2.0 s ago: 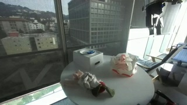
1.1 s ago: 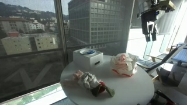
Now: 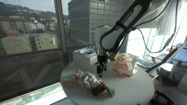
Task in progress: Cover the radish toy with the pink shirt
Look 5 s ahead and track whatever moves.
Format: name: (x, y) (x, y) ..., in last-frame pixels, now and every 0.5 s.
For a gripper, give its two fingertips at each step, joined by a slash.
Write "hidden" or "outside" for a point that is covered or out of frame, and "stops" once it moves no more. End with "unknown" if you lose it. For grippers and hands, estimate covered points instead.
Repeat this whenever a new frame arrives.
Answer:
grey cloth: (89, 81) (89, 81) (88, 81) (88, 80) (89, 78) (97, 67) (102, 62) (104, 65) (103, 65) (103, 65) hidden
gripper: (105, 71)/(101, 77) (96, 73)/(91, 78) (90, 78)/(86, 82) (88, 81)/(87, 83) (90, 69)/(90, 70) (99, 56)/(99, 57) (107, 51)/(107, 53) (109, 58)/(106, 62) (108, 70)/(104, 76) (104, 78)/(102, 85) (103, 83)/(101, 91)

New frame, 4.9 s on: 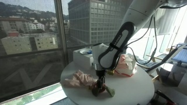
red radish toy with green leaves: (102, 89) (103, 88) (107, 85) (114, 81) (119, 82) (118, 84) stops
gripper: (103, 83)/(101, 90) (103, 85)/(101, 89) (108, 82)/(108, 83) (114, 79)/(113, 80) (119, 80)/(119, 81) (119, 82)/(118, 84) (122, 79)/(119, 85) (115, 70)/(111, 76) (109, 66)/(105, 72) (106, 70)/(101, 76) (96, 76)/(92, 82)

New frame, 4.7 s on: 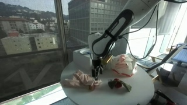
pink shirt: (81, 80) (81, 80) (81, 80) (81, 81) (81, 80) (81, 79) (84, 78) (94, 75) (106, 74) (116, 76) (121, 81)
gripper: (101, 74)/(97, 80) (94, 77)/(90, 83) (93, 79)/(89, 84) (92, 82)/(90, 84) (91, 82)/(90, 82) (88, 75)/(87, 75) (90, 68)/(89, 68) (100, 62)/(99, 62) (115, 61)/(114, 61) (128, 65)/(127, 65) (134, 71)/(133, 71)

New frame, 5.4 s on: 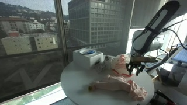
pink shirt: (122, 86) (122, 86) (122, 87) (122, 87) (122, 87) (120, 87) (118, 87) (116, 86) (114, 81) (112, 75) (111, 67)
gripper: (136, 75)/(130, 75) (128, 71)/(118, 71) (123, 72)/(114, 73) (125, 77)/(115, 78) (127, 83)/(117, 83) (125, 85)/(118, 85) (122, 85)/(120, 86) (119, 84)/(117, 84) (122, 81)/(120, 82) (114, 74)/(113, 75) (110, 56)/(109, 58)

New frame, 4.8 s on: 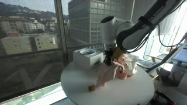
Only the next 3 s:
red radish toy with green leaves: (118, 69) (119, 56) (119, 42) (119, 54) (119, 69) (119, 80) hidden
pink shirt: (111, 72) (111, 60) (111, 48) (113, 58) (116, 73) (117, 82) (118, 83)
gripper: (112, 63)/(110, 65) (109, 45)/(107, 47) (113, 30)/(111, 32) (111, 44)/(110, 45) (114, 64)/(113, 65) (114, 76)/(113, 77) (113, 77)/(110, 81)

